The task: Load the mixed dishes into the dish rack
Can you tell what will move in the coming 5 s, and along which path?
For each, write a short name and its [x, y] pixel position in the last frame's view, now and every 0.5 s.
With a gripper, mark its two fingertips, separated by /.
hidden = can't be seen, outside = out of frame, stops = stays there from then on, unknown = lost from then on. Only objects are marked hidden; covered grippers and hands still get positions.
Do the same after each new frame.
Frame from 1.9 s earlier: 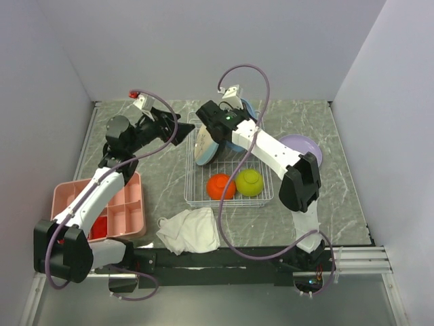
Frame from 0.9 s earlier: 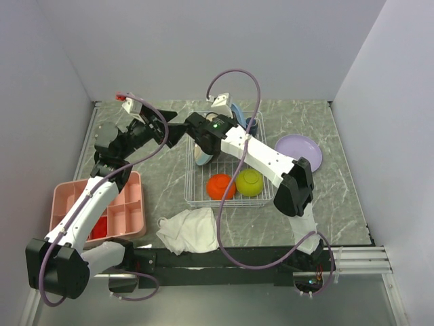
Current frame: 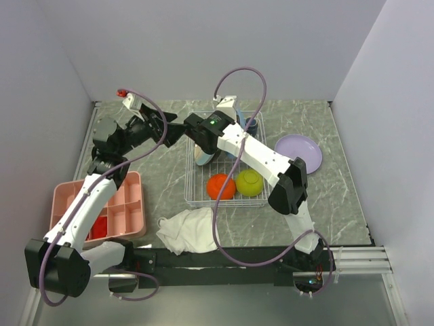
blue plate: [235, 132] [229, 134] [222, 133] [218, 132] [216, 127] [215, 123] [215, 123] [215, 124] [220, 128] [218, 135] [216, 137]
white wire dish rack: [228, 158] [227, 157] [220, 156] stops
orange bowl: [220, 187] [219, 186] [213, 185] stops
lime green bowl: [250, 183] [248, 182] [242, 181] stops
cream and light blue plate: [207, 141] [205, 140] [200, 138] stops
black plate: [217, 139] [216, 139] [211, 137] stops
dark blue mug: [251, 127] [250, 126] [244, 126] [241, 126] [241, 126] [241, 126] [241, 126] [241, 126] [241, 126] [241, 126] hidden
robot's left gripper: [177, 115]/[189, 125] [177, 110]/[189, 121] [174, 113]/[187, 124] [171, 114]/[184, 125] [171, 118]/[185, 127] [174, 120]/[188, 129] [173, 122]/[187, 130] [166, 126]/[182, 132] [168, 131]/[183, 138] [173, 128]/[185, 140] [176, 126]/[187, 141]
robot's right gripper: [242, 136]/[242, 136] [234, 136]/[234, 136] [225, 139]/[225, 139] [220, 137]/[220, 137] [226, 136]/[226, 136] [231, 135]/[231, 135] [230, 136]/[230, 136] [224, 137]/[224, 137] [221, 145]/[222, 146] [217, 148]/[225, 149] [217, 147]/[231, 147]

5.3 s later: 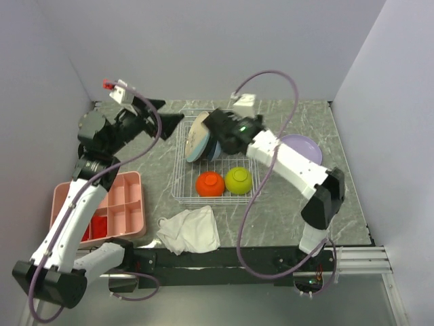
purple plate: [298, 154] [298, 154] [298, 154] [298, 154] [291, 151] [281, 142] [270, 133] [262, 128] [259, 136] [265, 131] [264, 122]
robot's left gripper: [165, 101]/[183, 113] [160, 110]/[181, 115] [162, 123]/[182, 129] [162, 119]/[182, 126] [163, 109]/[183, 117] [191, 93]/[204, 100] [220, 109]/[230, 116] [235, 117]/[245, 126] [241, 125]/[241, 125] [242, 128]/[242, 128] [199, 84]/[217, 88]
robot's right gripper: [242, 133]/[260, 135] [292, 127]/[314, 128] [315, 145]/[332, 150] [309, 152]/[322, 156] [307, 151]/[307, 151] [317, 118]/[317, 118] [296, 121]/[296, 121] [290, 128]/[290, 128] [276, 136]/[285, 136] [272, 138]/[274, 138] [285, 108]/[288, 109]

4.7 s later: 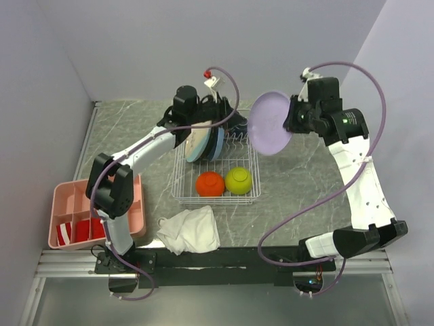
purple plate: [271, 123] [258, 120] [247, 126] [241, 129] [242, 132] [242, 133] [237, 135] [235, 137] [233, 138] stops
robot's left gripper: [238, 113]/[245, 119] [161, 86]/[181, 86] [138, 105]/[158, 103] [133, 107]/[152, 104] [135, 112]/[154, 109] [136, 115]/[155, 111] [137, 115]/[155, 111] [136, 118]/[155, 114] [137, 119]/[155, 115] [138, 119]/[156, 115] [140, 115]/[158, 111]
robot's right gripper: [285, 125]/[288, 125] [271, 113]/[274, 114] [258, 120]/[261, 120] [248, 127]/[251, 127] [247, 129]/[250, 129] [249, 127]/[252, 127] [241, 131]/[245, 131] [242, 135]/[245, 135] [241, 140]/[244, 141] [238, 142]/[240, 142] [241, 138]/[251, 138]

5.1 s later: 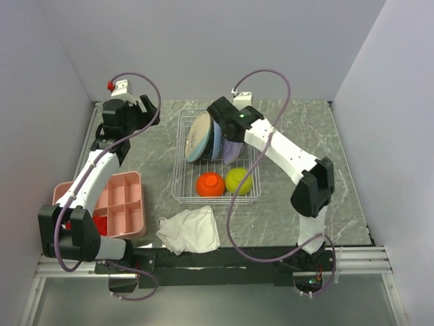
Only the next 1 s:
robot's left gripper: [140, 114]/[158, 110] [141, 108]/[160, 105] [144, 105]/[165, 106]
robot's right gripper: [242, 135]/[252, 136] [244, 118]/[267, 119] [304, 122]/[328, 128]

